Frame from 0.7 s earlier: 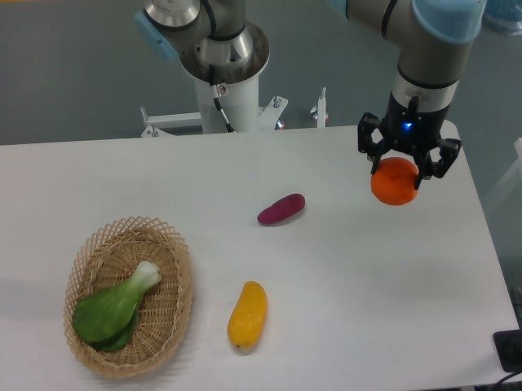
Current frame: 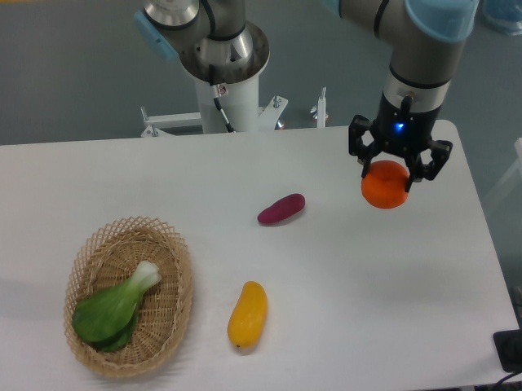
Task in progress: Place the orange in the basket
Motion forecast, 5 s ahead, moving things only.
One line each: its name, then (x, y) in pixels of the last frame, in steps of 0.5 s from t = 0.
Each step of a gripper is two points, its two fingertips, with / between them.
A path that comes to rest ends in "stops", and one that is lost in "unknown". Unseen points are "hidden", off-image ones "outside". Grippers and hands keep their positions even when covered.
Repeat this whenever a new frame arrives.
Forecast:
orange: (385, 184) (349, 219) (277, 255) (162, 294) (145, 308) (139, 318) (134, 329) (142, 332) (148, 334) stops
gripper: (404, 186)/(367, 174) (380, 197)/(342, 188) (300, 269)/(260, 271) (177, 297)/(138, 298) (150, 301)/(116, 300) (155, 316)/(120, 319) (152, 325)/(114, 328) (158, 321)/(107, 325) (205, 306)/(152, 307) (286, 277)/(233, 270) (310, 247)/(258, 230)

